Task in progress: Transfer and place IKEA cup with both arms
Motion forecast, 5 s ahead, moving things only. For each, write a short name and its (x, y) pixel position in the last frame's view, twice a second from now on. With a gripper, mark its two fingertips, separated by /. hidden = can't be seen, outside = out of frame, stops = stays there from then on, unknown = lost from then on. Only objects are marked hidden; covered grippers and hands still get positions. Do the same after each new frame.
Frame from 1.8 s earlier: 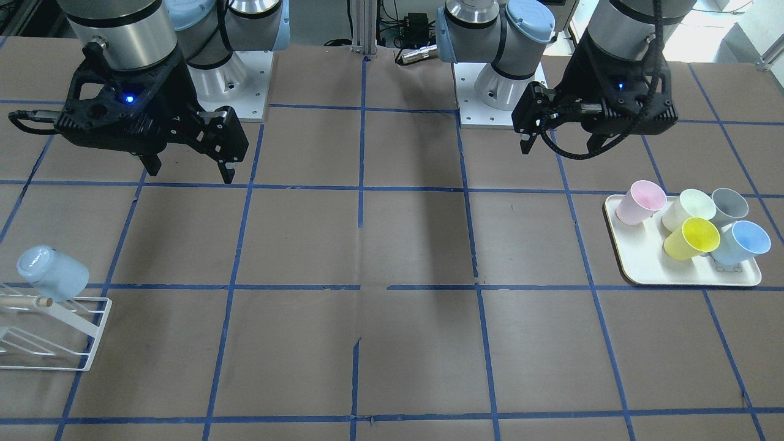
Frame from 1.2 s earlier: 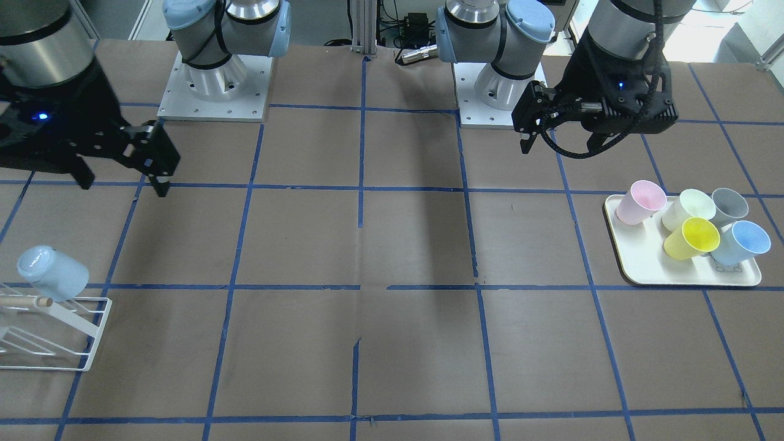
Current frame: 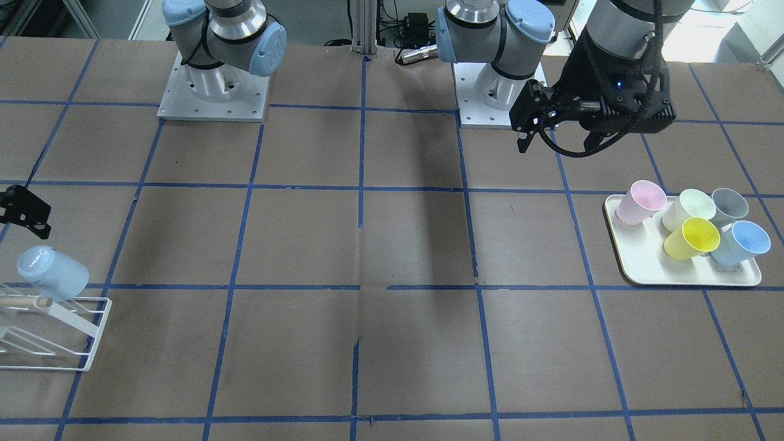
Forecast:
light blue cup: (53, 272) (53, 272) (53, 272) (53, 272) (53, 272) (53, 272) (53, 272) (54, 273) (46, 272) (43, 254) (49, 217)
robot's right gripper: (45, 230)/outside (72, 259)/(16, 264) (71, 263)/(14, 268) (64, 263)/(9, 267) (73, 265)/(20, 270) (74, 267)/(25, 272) (72, 269)/(27, 273) (72, 269)/(30, 273) (67, 270)/(29, 274) (48, 259)/(7, 263) (36, 217)/outside

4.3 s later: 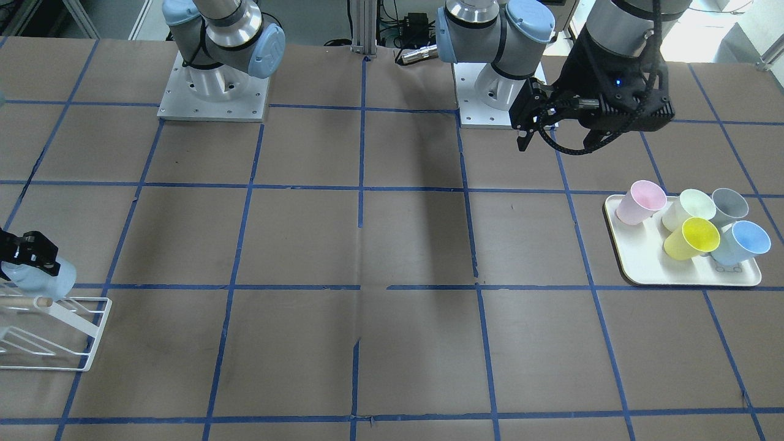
light blue cup: (40, 271) (46, 233) (57, 195) (133, 146) (217, 115) (304, 91) (336, 82) (352, 78) (368, 74) stops
robot's left gripper: (583, 149)/(523, 148) (583, 149)/(523, 147) (583, 149)/(523, 147) (573, 148)/(516, 142) (557, 150)/(515, 130) (484, 159)/(466, 130) (434, 146)/(431, 111) (393, 135)/(396, 100) (365, 112)/(369, 72) (361, 104)/(364, 76) (363, 100)/(369, 70)
robot's right gripper: (57, 268)/(18, 272) (36, 240)/outside (65, 187)/(28, 195) (141, 134)/(120, 151) (218, 99)/(210, 122) (306, 77)/(302, 106) (344, 65)/(339, 96) (355, 62)/(349, 93) (365, 59)/(358, 90) stops

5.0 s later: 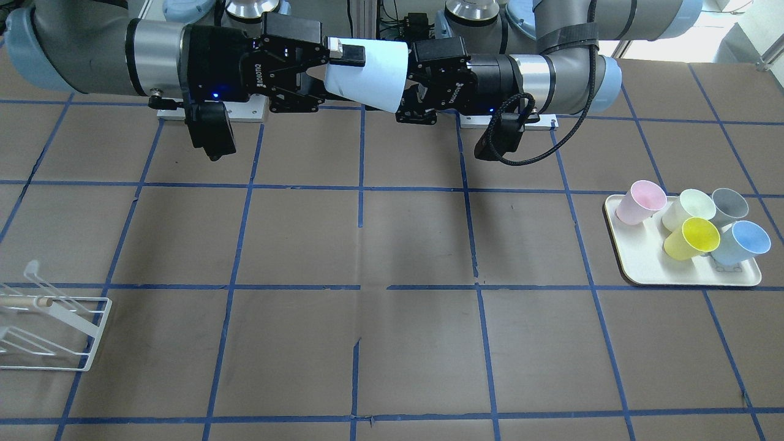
light blue cup: (368, 74) (368, 69) (368, 64) (371, 62) (388, 78) (450, 122) (525, 162) (591, 198) (624, 221) (635, 232) (645, 243)
robot's left gripper: (363, 100)/(369, 70) (361, 96)/(366, 73) (361, 85)/(362, 79) (361, 82)/(362, 79) (383, 99)/(383, 96) (446, 140)/(445, 138) (539, 173)/(538, 173) (612, 204)/(610, 203) (659, 238)/(657, 237) (675, 254)/(673, 253) (669, 259)/(668, 257)
robot's right gripper: (365, 58)/(358, 90) (365, 57)/(358, 88) (365, 56)/(358, 88) (356, 51)/(348, 94) (334, 52)/(325, 98) (288, 80)/(263, 114) (232, 128)/(185, 140) (183, 157)/(123, 151) (201, 180)/(141, 171) (205, 184)/(145, 176) (208, 183)/(148, 174)

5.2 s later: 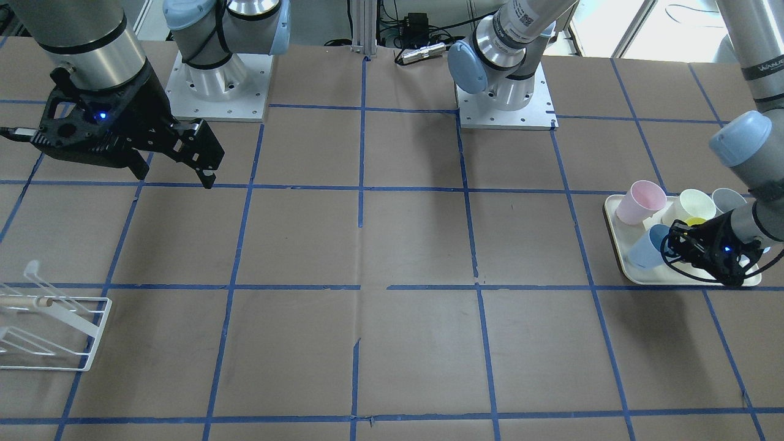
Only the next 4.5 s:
robot's left gripper: (667, 259)/(665, 258) (666, 263)/(649, 248) (675, 264)/(649, 243) (695, 256)/(666, 237) (679, 252)/(640, 236) (609, 237)/(554, 229) (579, 182)/(519, 178) (581, 171)/(521, 169) (588, 166)/(527, 164) (586, 164)/(527, 163)

